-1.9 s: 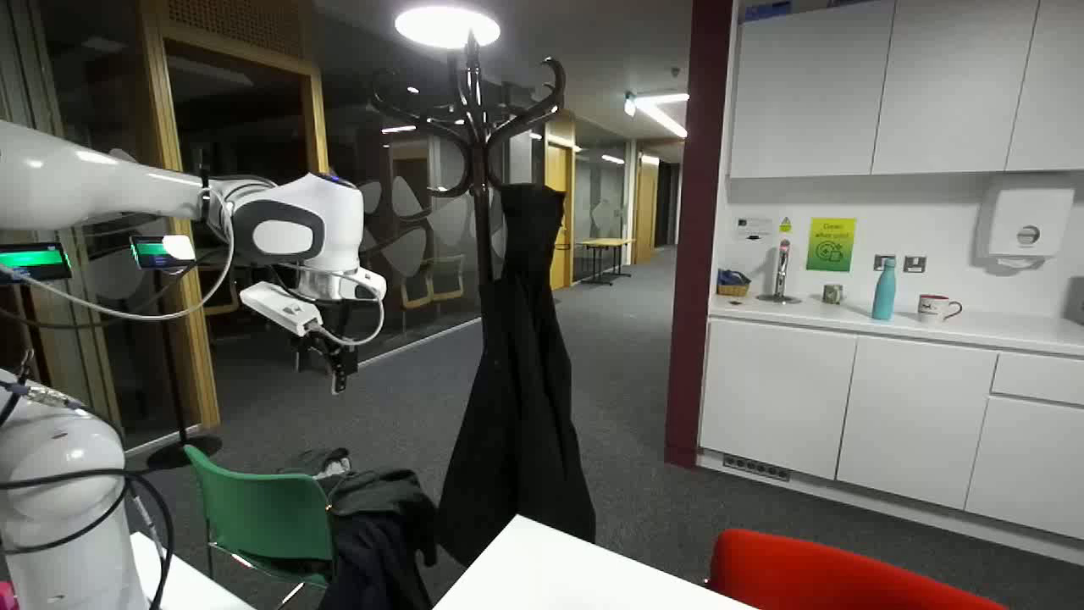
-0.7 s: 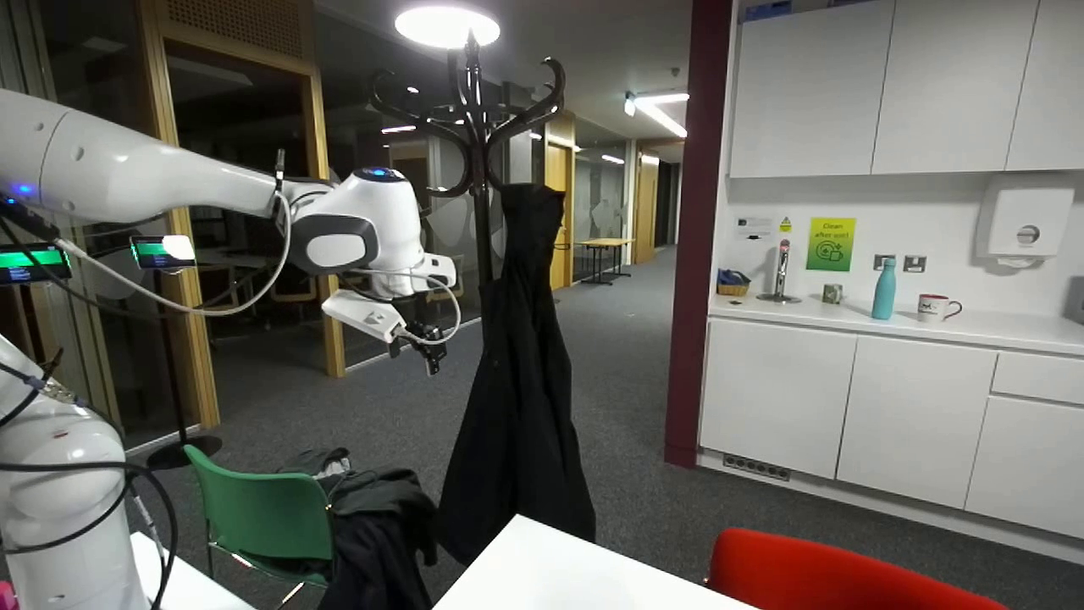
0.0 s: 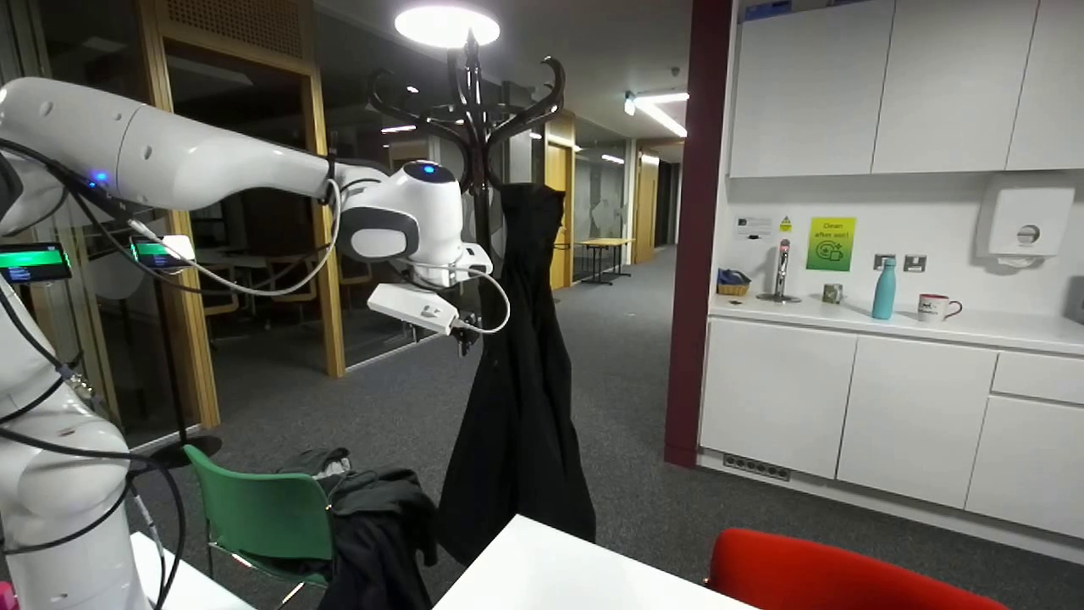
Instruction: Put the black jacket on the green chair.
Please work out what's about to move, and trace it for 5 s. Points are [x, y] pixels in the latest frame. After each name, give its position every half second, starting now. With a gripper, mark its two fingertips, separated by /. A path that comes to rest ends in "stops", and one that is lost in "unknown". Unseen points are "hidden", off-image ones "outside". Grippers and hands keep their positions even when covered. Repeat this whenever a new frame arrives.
gripper: [462, 356]/[421, 342] [483, 335]/[441, 330] [516, 306]/[475, 307] [529, 302]/[489, 303] [534, 290]/[495, 292] [545, 258]/[507, 262] [553, 263]/[516, 267] [555, 266]/[518, 270] [560, 256]/[523, 260] [555, 246]/[521, 250] [549, 249]/[535, 251]

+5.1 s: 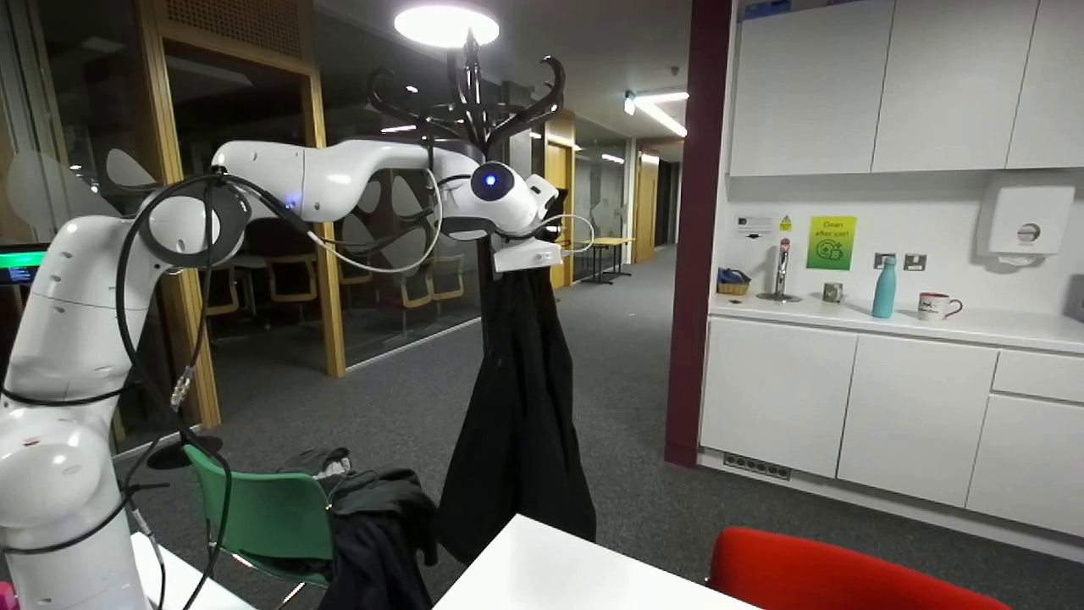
black jacket: [518, 391] [525, 387] [535, 385] [527, 385] [519, 386] [512, 389] [503, 394] [492, 402] [486, 408] [465, 418] [449, 434]
gripper: [547, 248]/[538, 249] [548, 226]/[547, 226] [545, 205]/[544, 205] [534, 203]/[533, 203] [511, 206]/[511, 206] [494, 202]/[493, 203] [487, 194]/[486, 195] [480, 195]/[479, 196] [465, 196]/[465, 196] [452, 192]/[452, 192] [437, 217]/[436, 217]

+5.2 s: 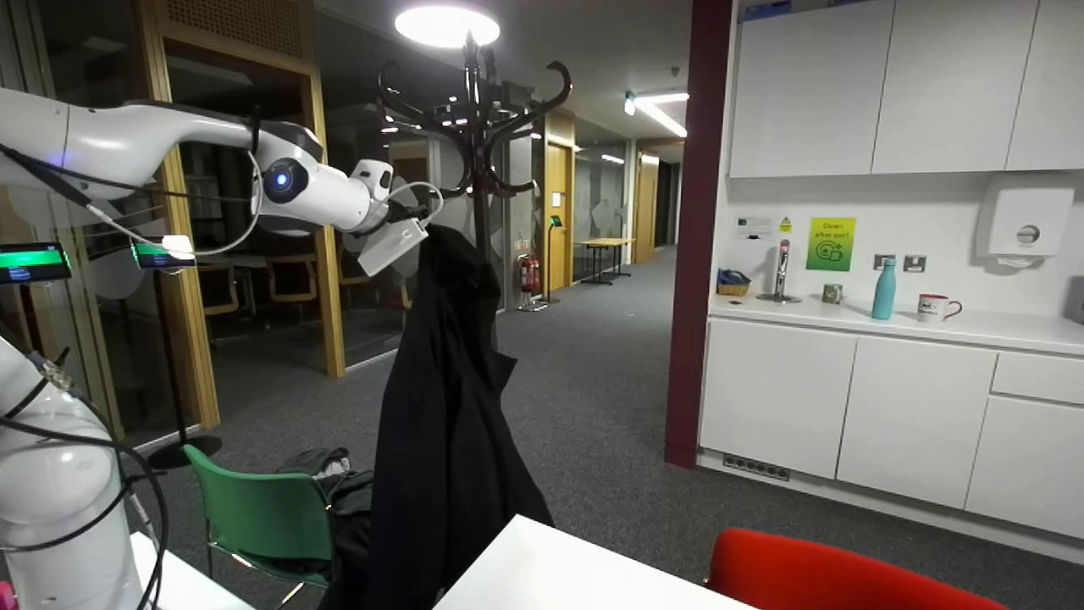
black jacket: [445, 441] [436, 449] [426, 458] [420, 462] [416, 468] [405, 471] [389, 472] [375, 473] [369, 471] [362, 472] [357, 474]
gripper: [430, 235]/[429, 235] [415, 256]/[414, 257] [400, 264]/[399, 264] [396, 267]/[395, 268] [396, 273]/[395, 274] [380, 291]/[380, 292] [356, 292]/[355, 293] [339, 290]/[339, 290] [325, 294]/[324, 295] [306, 298]/[306, 298] [289, 304]/[288, 305]

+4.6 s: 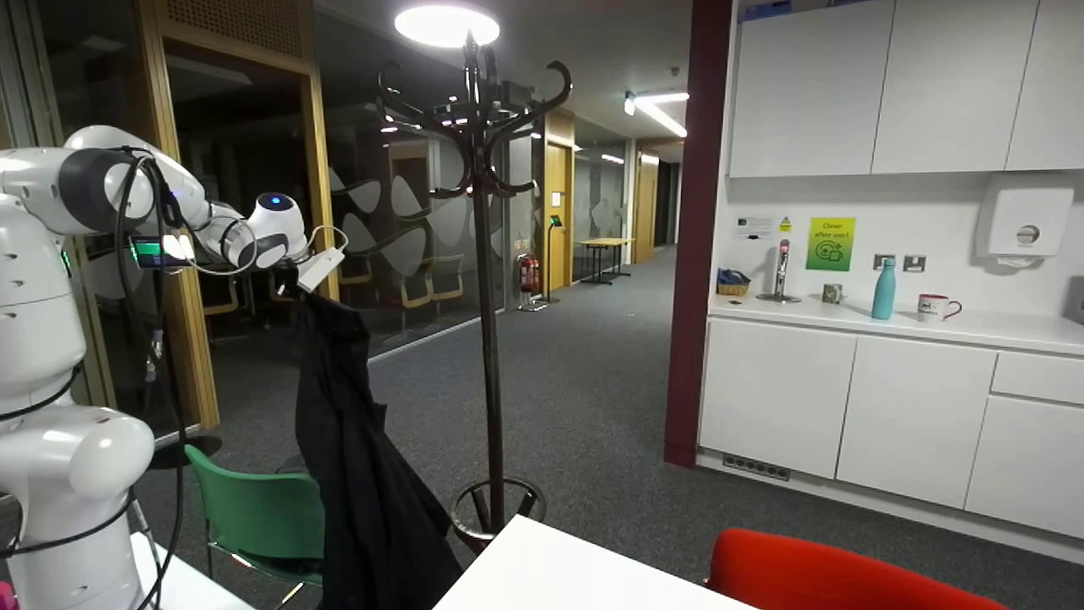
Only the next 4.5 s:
black jacket: [361, 473] [356, 474] [358, 493] [364, 515] [374, 532] stops
gripper: [303, 299]/[303, 299] [285, 305]/[285, 306] [277, 308]/[276, 309] [278, 284]/[266, 297] [281, 273]/[261, 293] [286, 261]/[267, 282] [285, 255]/[266, 275] [270, 272]/[254, 286] [286, 273]/[270, 287] [299, 270]/[280, 285]

